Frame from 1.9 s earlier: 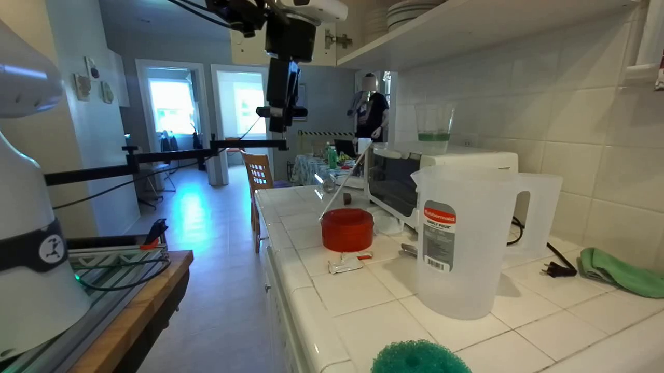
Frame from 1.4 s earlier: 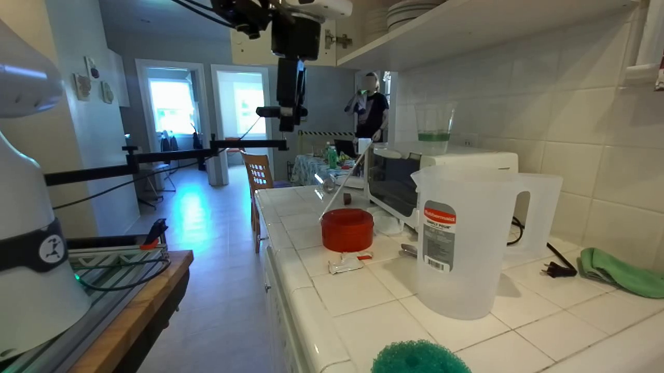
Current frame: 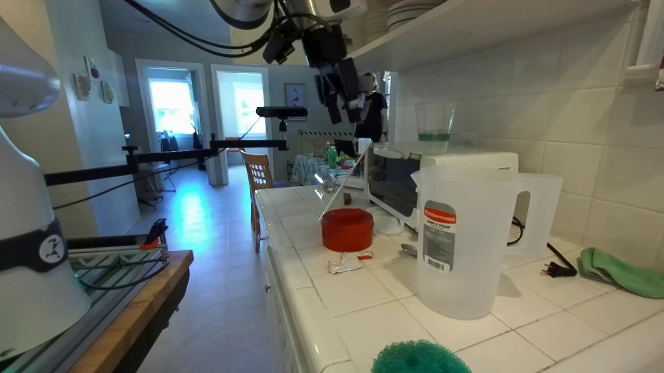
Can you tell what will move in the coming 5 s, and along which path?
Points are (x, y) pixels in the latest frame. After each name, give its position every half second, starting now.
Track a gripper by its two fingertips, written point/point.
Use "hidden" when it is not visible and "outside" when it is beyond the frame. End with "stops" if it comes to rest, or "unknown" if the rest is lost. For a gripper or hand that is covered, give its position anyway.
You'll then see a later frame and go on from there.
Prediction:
gripper: (356, 121)/(339, 123) (368, 111)/(343, 115) (390, 98)/(356, 106) (395, 109)/(360, 117) (396, 107)/(359, 117) (410, 104)/(371, 118) (417, 98)/(380, 117) (418, 93)/(382, 114) (428, 99)/(390, 119) (425, 111)/(408, 120) (410, 115)/(408, 116)

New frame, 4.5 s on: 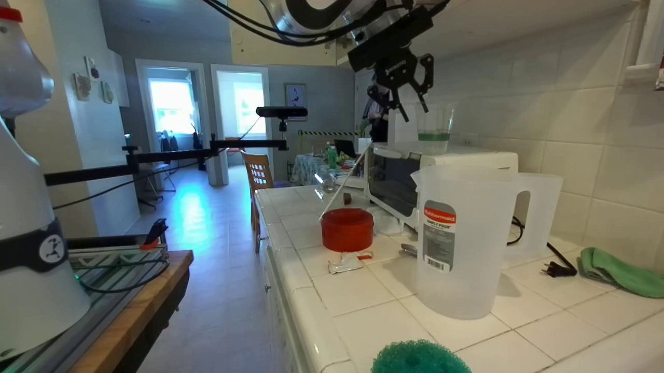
clear plastic cup with green stripe: (435, 127) (428, 127) (388, 133) (365, 154) (355, 172) (357, 194) (364, 220) (368, 240) (366, 251) (364, 262) (363, 263)
gripper: (426, 111)/(407, 120) (411, 115)/(409, 116) (377, 117)/(374, 117) (354, 136)/(351, 136) (345, 156)/(342, 156) (344, 166)/(341, 166) (352, 190)/(349, 190) (357, 227)/(354, 227) (367, 236)/(354, 234) (384, 232)/(346, 227) (388, 227)/(342, 222)

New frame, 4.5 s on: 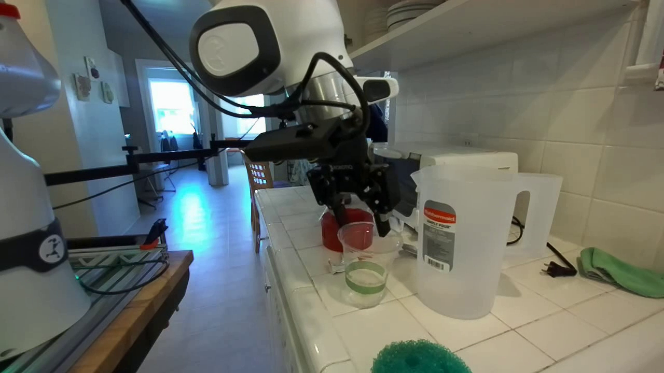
gripper: (384, 233)/(347, 228) (388, 228)/(342, 223) (376, 199)/(333, 196) (369, 144)/(330, 146) (356, 139)/(319, 132) (356, 144)/(319, 134) (357, 144)/(319, 134) (368, 132)/(332, 129) (366, 115)/(335, 120) (348, 82)/(321, 92) (326, 65)/(300, 80)

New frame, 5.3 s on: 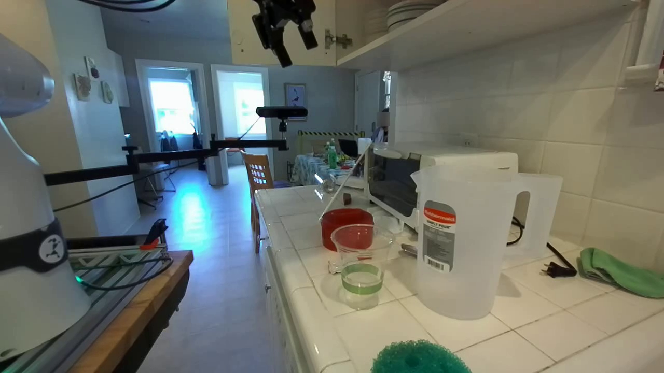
gripper: (313, 47)/(290, 65) (300, 10)/(280, 37) outside/(277, 22) outside/(278, 15) (336, 47)/(316, 63) (357, 94)/(333, 97) (368, 124)/(342, 123) (385, 137)/(352, 142) (405, 141)/(366, 152) (427, 150)/(383, 162) (442, 156)/(395, 169)

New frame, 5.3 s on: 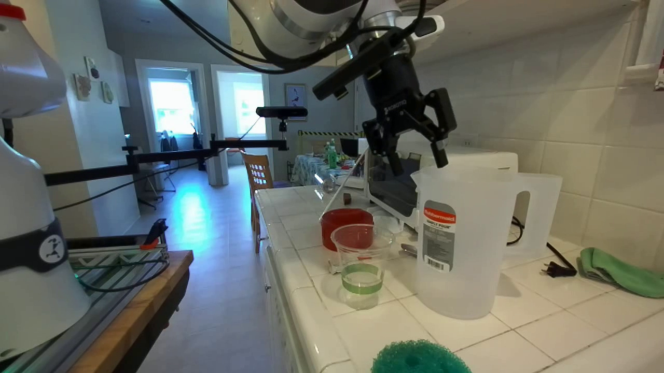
translucent plastic pitcher: (474, 237) (474, 237) (476, 239) (469, 225) (447, 193) (418, 179) (400, 185) (391, 193) (381, 198) stops
round red lid: (347, 230) (347, 230) (347, 230) (347, 230) (347, 230) (347, 230) (346, 230) (342, 228) (334, 224) stops
gripper: (443, 164)/(401, 175) (433, 175)/(418, 178) (426, 178)/(425, 178) (423, 172)/(421, 172) (407, 138)/(405, 138) (380, 136)/(379, 136) (368, 137)/(367, 137) (362, 147)/(361, 147) (357, 152)/(356, 152) (356, 157)/(354, 157) (358, 151)/(344, 153)

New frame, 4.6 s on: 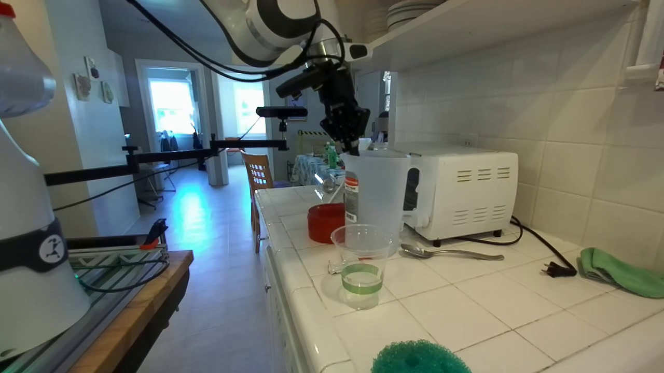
gripper: (356, 157)/(354, 157) (356, 145)/(339, 147) (340, 122)/(315, 127) (337, 150)/(315, 146) (340, 159)/(318, 154) (343, 157)/(322, 152) (340, 165)/(322, 158) (339, 180)/(323, 172) (339, 192)/(324, 183) (339, 201)/(323, 192) (335, 209)/(324, 202)

